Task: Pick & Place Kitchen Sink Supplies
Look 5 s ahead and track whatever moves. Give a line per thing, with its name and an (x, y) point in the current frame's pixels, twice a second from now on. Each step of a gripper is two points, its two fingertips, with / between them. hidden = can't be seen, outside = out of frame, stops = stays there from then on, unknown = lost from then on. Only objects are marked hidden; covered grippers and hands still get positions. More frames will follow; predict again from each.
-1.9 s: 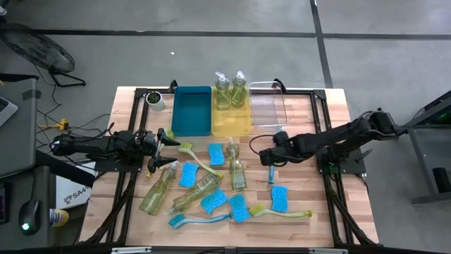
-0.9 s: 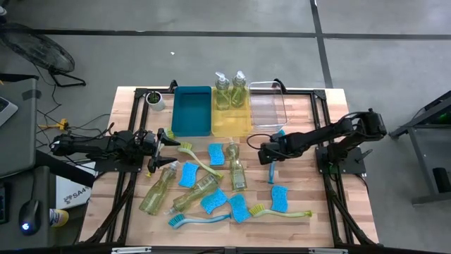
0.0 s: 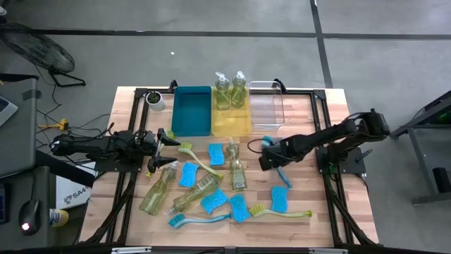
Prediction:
blue dish brush: (276, 161) (269, 151) (262, 141) (267, 111) (271, 87) (269, 87) (271, 93) (276, 99) (269, 106) (268, 109) (268, 109)
robot's right gripper: (274, 163)/(275, 163) (272, 164)/(273, 163) (257, 147)/(258, 146) (261, 111)/(263, 111) (271, 90)/(272, 89) (265, 91)/(266, 91) (268, 93)/(269, 92) (272, 101)/(273, 101) (266, 100)/(269, 99) (265, 102)/(269, 100) (268, 129)/(275, 122)

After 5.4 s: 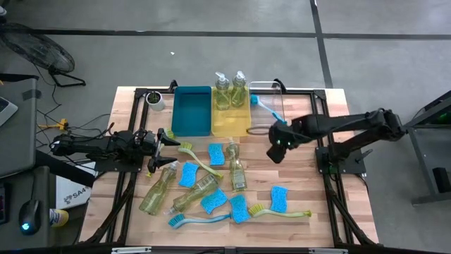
blue sponge: (279, 199) (279, 199) (279, 199) (279, 199) (275, 195) (267, 188) (252, 173) (240, 160) (233, 152) stops
robot's right gripper: (275, 150)/(281, 143) (285, 184)/(288, 176) (282, 193)/(283, 186) (279, 193)/(280, 188) (279, 191)/(279, 191) (268, 184)/(268, 184) (253, 165)/(253, 165) (242, 153)/(242, 153) (232, 141)/(232, 141) (235, 143)/(235, 143) (235, 145)/(235, 145)

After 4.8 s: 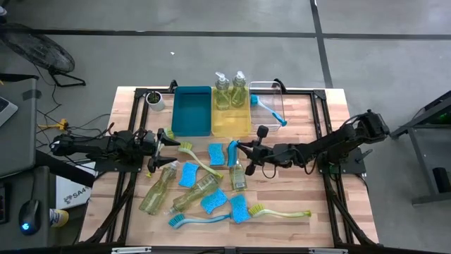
blue sponge: (232, 153) (231, 155) (230, 155) (226, 151) (230, 127) (232, 118) (232, 119) (231, 119) (231, 119) (229, 118) (227, 116)
robot's left gripper: (180, 145)/(177, 159) (179, 138)/(179, 151) (180, 139)/(178, 155) (190, 140)/(188, 156) (215, 127)/(220, 143) (221, 117)/(229, 133) (222, 117)/(230, 132) (225, 122)/(229, 132) (226, 124)/(229, 130) (227, 127)/(227, 128) (223, 124)/(223, 124)
robot's right gripper: (235, 144)/(235, 144) (234, 144)/(234, 144) (231, 145)/(231, 145) (226, 139)/(226, 139) (237, 112)/(237, 112) (238, 112)/(238, 112) (238, 112)/(238, 112) (237, 113)/(237, 113) (237, 113)/(237, 113) (236, 115)/(236, 115) (233, 122)/(240, 113)

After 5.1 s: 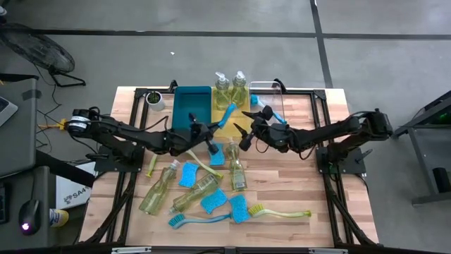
blue sponge: (227, 116) (215, 107) (204, 99) (204, 96) (204, 98) (204, 99) (204, 100) (203, 101) (201, 104) stops
robot's left gripper: (220, 121)/(220, 121) (202, 113)/(202, 113) (198, 103)/(198, 103) (202, 101)/(202, 101) (204, 103)/(204, 103) (204, 103)/(205, 103) (202, 103)/(208, 106) (203, 101)/(211, 105) (205, 100)/(212, 105) (204, 108)/(210, 115) (203, 124)/(209, 132)
robot's right gripper: (234, 123)/(242, 113) (238, 128)/(246, 117) (238, 128)/(246, 117) (238, 128)/(245, 117) (238, 128)/(245, 117) (238, 128)/(245, 117) (238, 128)/(245, 117) (238, 128)/(246, 117) (238, 129)/(245, 118) (239, 133)/(245, 122) (245, 168)/(246, 156)

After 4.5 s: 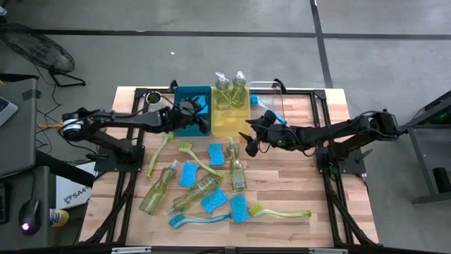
green dish brush: (279, 212) (279, 212) (279, 212) (279, 212) (279, 212) (279, 212) (279, 212) (279, 208) (280, 202) (275, 188) (272, 179)
robot's left gripper: (204, 108)/(210, 115) (203, 124)/(209, 132) (197, 128)/(204, 136) (191, 126)/(198, 134) (193, 138)/(194, 148) stops
robot's right gripper: (239, 133)/(245, 122) (245, 168)/(246, 156) (264, 197)/(263, 185) (272, 211)/(271, 198) (271, 218)/(270, 205) (268, 221)/(267, 208) (267, 215)/(267, 207) (268, 211)/(268, 208) (270, 202)/(270, 200) (263, 187)/(263, 185) (259, 180)/(259, 177)

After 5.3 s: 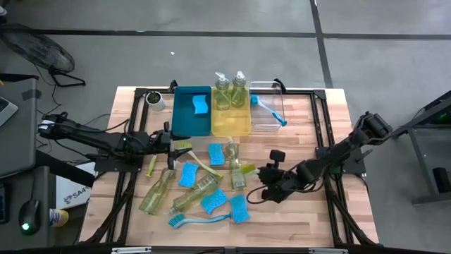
green dish brush: (270, 174) (266, 152) (267, 123) (271, 108) (273, 104) (274, 101) (275, 103) (274, 106) stops
robot's right gripper: (257, 171)/(258, 169) (253, 148)/(254, 146) (255, 117)/(257, 115) (263, 102)/(265, 100) (268, 97)/(269, 95) (266, 95)/(268, 94) (267, 101)/(269, 100) (264, 100)/(268, 98) (267, 95)/(272, 92) (270, 100)/(274, 96) (257, 121)/(261, 115)

